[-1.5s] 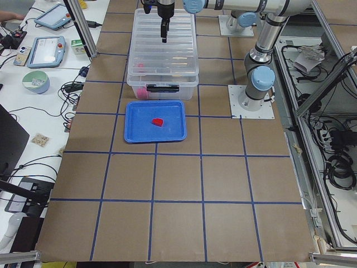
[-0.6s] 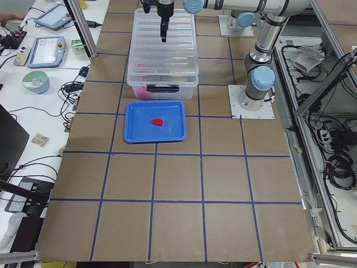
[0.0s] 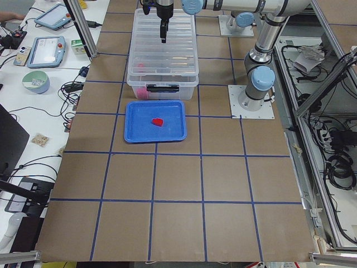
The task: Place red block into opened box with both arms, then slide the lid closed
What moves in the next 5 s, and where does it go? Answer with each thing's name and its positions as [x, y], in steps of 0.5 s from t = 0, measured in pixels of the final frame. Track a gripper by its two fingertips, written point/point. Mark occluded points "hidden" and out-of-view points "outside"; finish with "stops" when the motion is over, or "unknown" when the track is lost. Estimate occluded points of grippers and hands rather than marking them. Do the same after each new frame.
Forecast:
clear ribbed plastic lid: [163, 42] [163, 41] [163, 39] [164, 33] [164, 25] stops
black two-finger gripper: [163, 43]/[163, 39] [164, 43]/[163, 39] [164, 43]/[163, 39] [164, 42]/[163, 37] [164, 40]/[163, 36] [164, 41]/[163, 37] [163, 42]/[163, 38] [161, 54]/[160, 49] [154, 87]/[152, 83] [148, 117]/[145, 115] [149, 125]/[146, 122]

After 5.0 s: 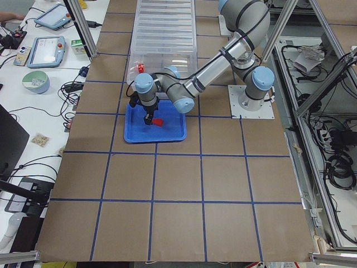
red block: [158, 122] [158, 122] [158, 122] [152, 110] [146, 93] [148, 61] [154, 67] [158, 72] [162, 77] [165, 80] hidden
black two-finger gripper: [149, 125]/[146, 122] [153, 125]/[151, 121] [158, 125]/[156, 120] [154, 114]/[152, 109] [148, 98]/[146, 93] [151, 65]/[148, 60] [157, 71]/[154, 67] [161, 76]/[159, 71] [164, 80]/[163, 76] [165, 82]/[164, 78] [161, 80]/[160, 76]

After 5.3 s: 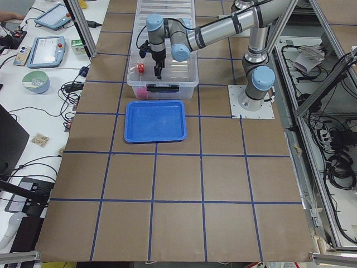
clear ribbed plastic lid: [165, 24] [165, 24] [165, 24] [164, 27] [164, 33] [163, 40] [163, 41] stops
black two-finger gripper: [159, 79]/[157, 75] [160, 67]/[159, 62] [161, 54]/[160, 50] [162, 48]/[161, 43] stops

